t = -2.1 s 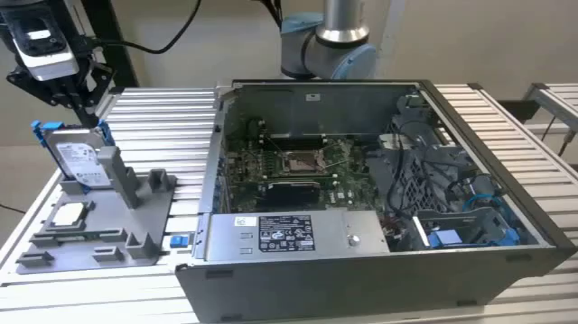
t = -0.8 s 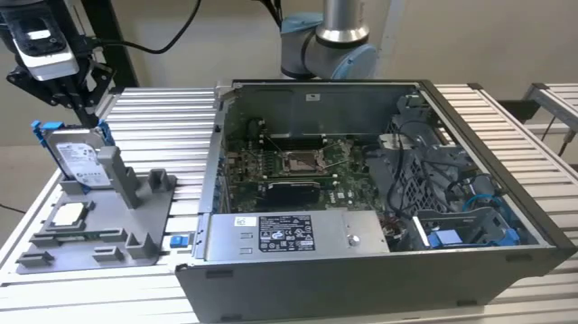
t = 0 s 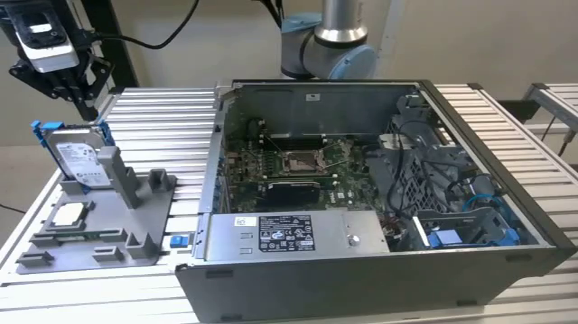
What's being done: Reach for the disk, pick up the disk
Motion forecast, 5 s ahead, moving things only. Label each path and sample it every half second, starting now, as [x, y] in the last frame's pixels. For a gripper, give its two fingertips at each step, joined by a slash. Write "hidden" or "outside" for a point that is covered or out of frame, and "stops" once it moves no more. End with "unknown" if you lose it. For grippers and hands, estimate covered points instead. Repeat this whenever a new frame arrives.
gripper: [91, 118]/[91, 118] [87, 114]/[87, 114] [82, 111]/[82, 111] [76, 109]/[76, 109] [73, 108]/[73, 108] [72, 108]/[72, 108] [67, 109]/[67, 109] [56, 109]/[56, 109] [50, 112]/[50, 112] [43, 114]/[43, 114] [42, 114]/[42, 114]

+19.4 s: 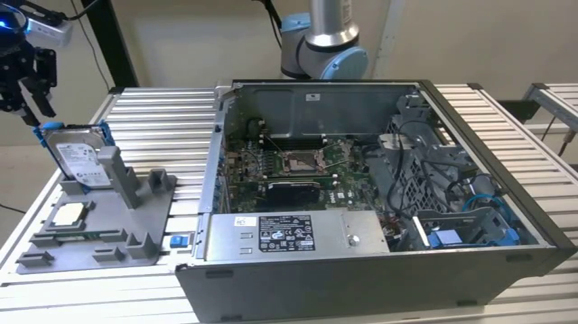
gripper: [42, 121]/[42, 121] [43, 122]/[43, 122] [43, 122]/[43, 122] [59, 102]/[16, 131] [60, 102]/[18, 131] [61, 104]/[21, 133] [61, 106]/[24, 136] [61, 108]/[28, 138] [62, 110]/[32, 140] [64, 111]/[35, 142] [66, 114]/[38, 145]

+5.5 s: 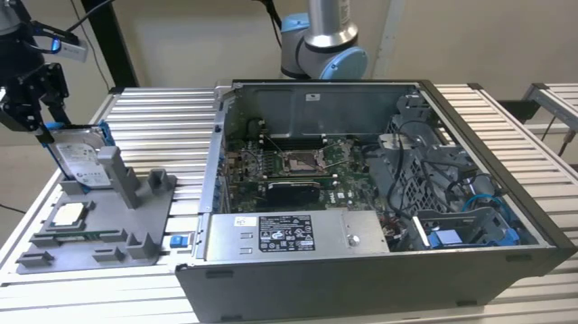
gripper: [66, 115]/[38, 145] [67, 115]/[38, 146] [67, 117]/[40, 147] [69, 120]/[42, 150] [71, 123]/[44, 154] [71, 123]/[45, 154] [72, 124]/[45, 155] [73, 126]/[47, 156] stops

